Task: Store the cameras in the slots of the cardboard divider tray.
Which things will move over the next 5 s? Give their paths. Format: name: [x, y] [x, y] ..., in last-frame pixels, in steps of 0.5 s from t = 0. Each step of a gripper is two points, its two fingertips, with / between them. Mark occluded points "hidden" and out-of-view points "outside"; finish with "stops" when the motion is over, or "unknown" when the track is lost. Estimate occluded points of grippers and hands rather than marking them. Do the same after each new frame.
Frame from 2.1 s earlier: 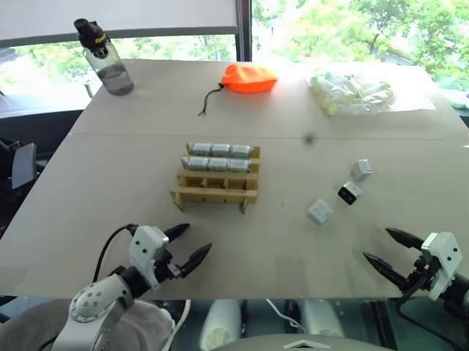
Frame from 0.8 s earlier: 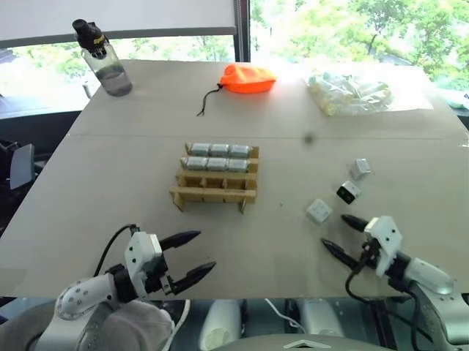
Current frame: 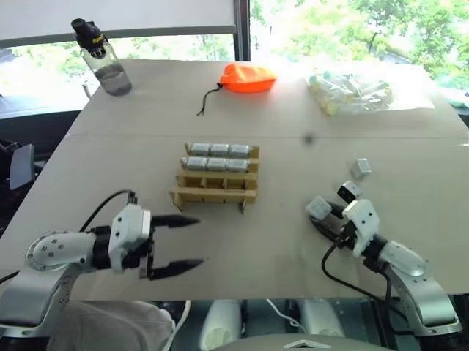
small silver cube camera: [319, 208] [273, 195] [253, 195] [251, 202] [238, 198] [208, 181] [190, 170] [189, 175] [189, 179] stops
left gripper: [200, 221]/[204, 260] [227, 182]/[238, 208] [241, 184]/[248, 206] [242, 192]/[245, 208] [229, 190]/[231, 201] [197, 173]/[199, 185] [180, 162]/[182, 174] [180, 167]/[181, 180] [181, 172]/[181, 184] [184, 170]/[182, 186] [188, 160]/[183, 195]
right gripper: [324, 201]/[309, 216] [271, 183]/[272, 205] [247, 183]/[255, 202] [243, 188]/[253, 209] [260, 185]/[264, 217] [300, 186]/[291, 225] [325, 194]/[309, 231] [330, 207]/[316, 246] [333, 217]/[322, 259] [334, 217]/[322, 259] [346, 211]/[329, 247]

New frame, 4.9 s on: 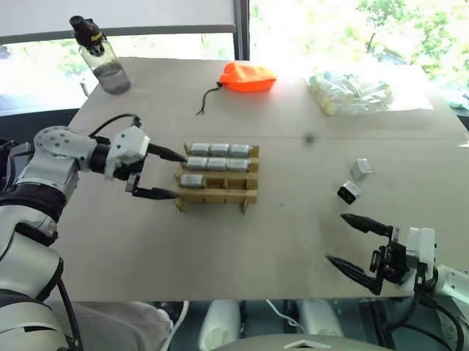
silver cube camera with black face: [350, 192] [350, 192] [350, 192] [347, 192] [292, 157] [219, 163] [213, 170] [211, 177] [210, 184] stops
left gripper: [187, 160]/[180, 195] [193, 158]/[196, 193] [211, 172]/[214, 213] [210, 172]/[213, 212] [171, 170]/[182, 205] [115, 189]/[136, 220] [110, 189]/[133, 220] [114, 186]/[136, 217] [117, 183]/[139, 214] [172, 160]/[185, 197] [185, 156]/[195, 193]
right gripper: [340, 215]/[325, 255] [369, 194]/[342, 214] [367, 183]/[343, 199] [355, 189]/[346, 196] [298, 148]/[292, 161] [226, 152]/[221, 168] [221, 153]/[217, 175] [221, 151]/[218, 181] [221, 150]/[218, 188] [340, 138]/[313, 158] [365, 167]/[343, 170]

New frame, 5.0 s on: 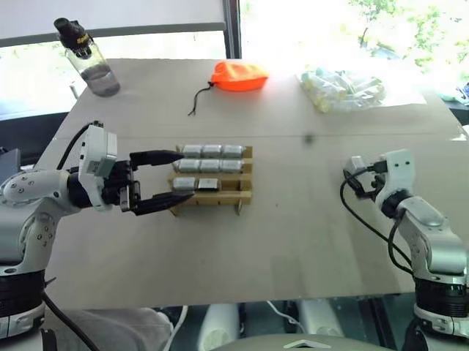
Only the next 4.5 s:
small silver cube camera: [355, 167] [358, 167] [295, 157] [243, 178] [233, 180] [231, 181] [233, 183] stops
left gripper: [185, 156]/[195, 193] [188, 161]/[194, 203] [178, 167]/[186, 206] [152, 182]/[166, 221] [138, 186]/[157, 224] [136, 190]/[157, 226] [141, 195]/[162, 229] [157, 200]/[179, 231] [181, 208]/[208, 231] [189, 208]/[214, 229]
right gripper: [365, 167]/[343, 170] [366, 164]/[350, 167] [300, 150]/[290, 162] [245, 167]/[243, 184] [234, 169]/[235, 185] [238, 167]/[238, 187] [250, 163]/[250, 191] [280, 163]/[275, 194] [355, 191]/[336, 212] [375, 210]/[352, 227]

